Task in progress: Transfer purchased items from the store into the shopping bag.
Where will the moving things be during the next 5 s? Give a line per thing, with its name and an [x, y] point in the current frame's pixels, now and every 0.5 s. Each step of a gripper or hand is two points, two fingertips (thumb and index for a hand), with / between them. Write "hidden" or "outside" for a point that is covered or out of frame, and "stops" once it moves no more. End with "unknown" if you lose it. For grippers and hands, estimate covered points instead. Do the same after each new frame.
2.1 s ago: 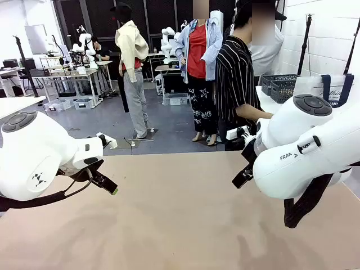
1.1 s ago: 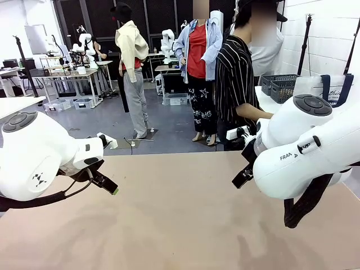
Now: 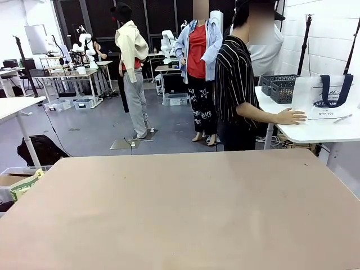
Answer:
white tote bag with navy handles: [325, 99] [326, 99] [324, 96] [315, 90] [292, 85] [258, 92] [200, 104] [168, 117] [171, 130] [168, 171] [173, 169]
hand on the left: [291, 109]/[305, 113] [292, 103]/[305, 107] [294, 94]/[305, 96] [286, 86]/[294, 87] [259, 84]/[266, 84] [224, 89]/[231, 89] [179, 97]/[182, 97] outside outside [180, 147]/[170, 146] [176, 146]/[168, 147]
hand on the right: outside outside outside outside [249, 131]/[249, 136] [243, 137]/[246, 141] [235, 146]/[237, 151] [236, 152]/[238, 157] outside outside outside

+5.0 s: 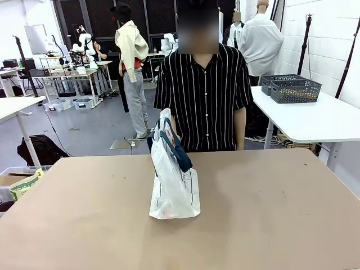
hand on the left: [176, 146]/[168, 147] outside outside outside outside outside outside outside [264, 103]/[269, 106] outside [291, 86]/[299, 87]
robot's left gripper: outside outside outside [31, 124]/[3, 117] [88, 114]/[69, 104] [112, 105]/[92, 97] [155, 100]/[138, 94] [158, 105]/[141, 99] [165, 110]/[148, 105] [163, 115]/[147, 110] [165, 117]/[149, 112]
robot's right gripper: outside outside outside outside/[331, 95] [289, 103]/[264, 101] [271, 103]/[245, 99] [213, 114]/[188, 107] [204, 118]/[179, 111] [190, 132]/[164, 127] [182, 134]/[156, 129] [184, 139]/[159, 134]

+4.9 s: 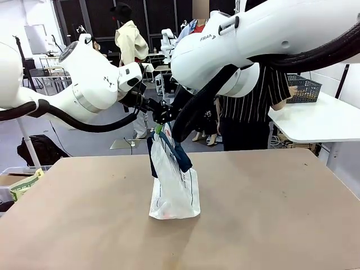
white tote bag with navy handles: [173, 169] [173, 169] [173, 169] [173, 169] [173, 168] [171, 166] [157, 161] [148, 163] [149, 166] [151, 169] [151, 171]
dark gray plastic basket: [296, 91] [294, 92] [287, 95] [282, 97] [280, 97] [273, 98] [260, 106] [246, 123] [243, 138] [243, 152] [244, 163]
brown spiral notebook: hidden hidden hidden hidden hidden hidden [256, 111] [243, 123] [240, 138] [239, 152] [240, 163]
yellow utility knife: hidden hidden hidden hidden hidden hidden [268, 114] [255, 128] [250, 145] [247, 162] [247, 179]
yellow and black tape measure: hidden hidden hidden hidden hidden hidden hidden [236, 138] [231, 153] [226, 172] [224, 186]
hand on the left: [290, 86]/[298, 87] [290, 85]/[303, 89] [282, 89]/[295, 95] [277, 90]/[288, 98] [274, 89]/[284, 98] [261, 89]/[273, 97] [236, 98]/[251, 104] outside outside [209, 142]/[209, 159] [209, 144]/[210, 165]
hand on the right: outside outside outside [255, 90]/[259, 92] [254, 89]/[259, 90] outside outside [249, 102]/[253, 106] [252, 109]/[257, 115] [256, 119]/[262, 126] [258, 128]/[265, 136]
robot's left gripper: [164, 116]/[148, 111] [166, 125]/[150, 120] [169, 125]/[154, 121] [168, 126]/[154, 123] [166, 127]/[159, 125] [160, 127]/[160, 127] [135, 122]/[135, 122] [110, 127]/[110, 127] [110, 135]/[110, 135] [116, 138]/[116, 138] [118, 139]/[118, 139]
robot's right gripper: [184, 138]/[158, 133] [185, 140]/[159, 135] [184, 142]/[158, 137] [184, 145]/[159, 141] [179, 145]/[164, 144] [175, 144]/[173, 144] [185, 142]/[184, 142] [191, 144]/[191, 143] [191, 149]/[191, 149] [188, 151]/[187, 151] [188, 149]/[188, 149]

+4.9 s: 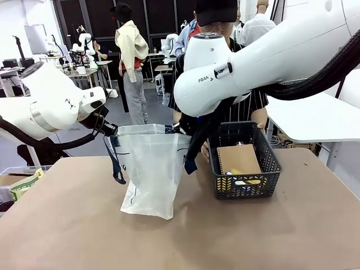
dark gray plastic basket: [244, 161] [245, 172] stops
brown spiral notebook: [240, 161] [240, 172] stops
yellow utility knife: [246, 177] [251, 187] [251, 187] [251, 187] [251, 187] [251, 187] [251, 187] [251, 187] [251, 187] hidden hidden
white marker: [238, 181] [242, 191] [242, 191] [242, 191] [242, 191] [242, 191] [242, 191] [242, 191] [242, 191] [234, 184] [189, 152]
yellow and black tape measure: [224, 184] [224, 192] stops
hand on the left: [209, 144]/[210, 163] [209, 142]/[209, 174] [209, 142]/[210, 174] [209, 142]/[210, 174] [209, 142]/[210, 174] [209, 142]/[210, 174] [209, 143]/[210, 173] [214, 151]/[216, 171] [228, 177]/[244, 178] [226, 179]/[238, 181] [188, 146]/[190, 149]
hand on the right: [258, 126]/[265, 134] [259, 138]/[265, 146] stops

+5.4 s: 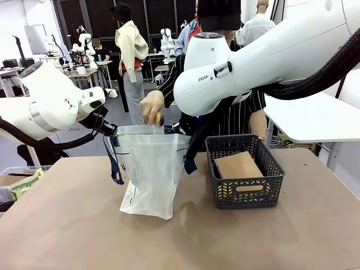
brown spiral notebook: [240, 170] [240, 170] [240, 170] [240, 170] [241, 170] [245, 168] [248, 161] [249, 132] hidden [148, 86] [143, 105]
yellow utility knife: [158, 118] [159, 167] [159, 197] hidden hidden hidden hidden hidden hidden hidden hidden
yellow and black tape measure: [224, 192] [224, 192] [224, 192] [224, 192] [224, 190] [225, 183] [227, 173] hidden hidden [136, 74] [129, 90]
hand on the left: [158, 119]/[151, 124] [157, 124]/[148, 131] [180, 127]/[176, 133] [223, 150]/[222, 154] [232, 184]/[225, 188] [234, 180]/[224, 185] [239, 162]/[224, 171] [236, 125]/[225, 135] [200, 100]/[195, 108] [157, 76]/[155, 81] [140, 76]/[135, 85]

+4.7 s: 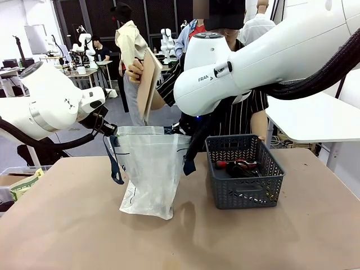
brown spiral notebook: [148, 86] [145, 128] [149, 164] [151, 170] [153, 176] stops
yellow and black tape measure: [136, 74] [133, 103] [142, 134] [148, 163] [154, 192] [155, 198] stops
black hand tool: [240, 172] [240, 172] [240, 172] [240, 172] [240, 172] [239, 172] [234, 164] [210, 128] [161, 113] [148, 129] [147, 170]
hand on the left: [145, 65]/[142, 69] [143, 99]/[135, 105] [162, 139]/[154, 140] [199, 152]/[198, 153] [236, 166]/[243, 165] [243, 177]/[253, 178] [236, 168]/[246, 169] [216, 130]/[229, 125] [162, 115]/[166, 116] [148, 132]/[137, 128] [151, 167]/[141, 166]

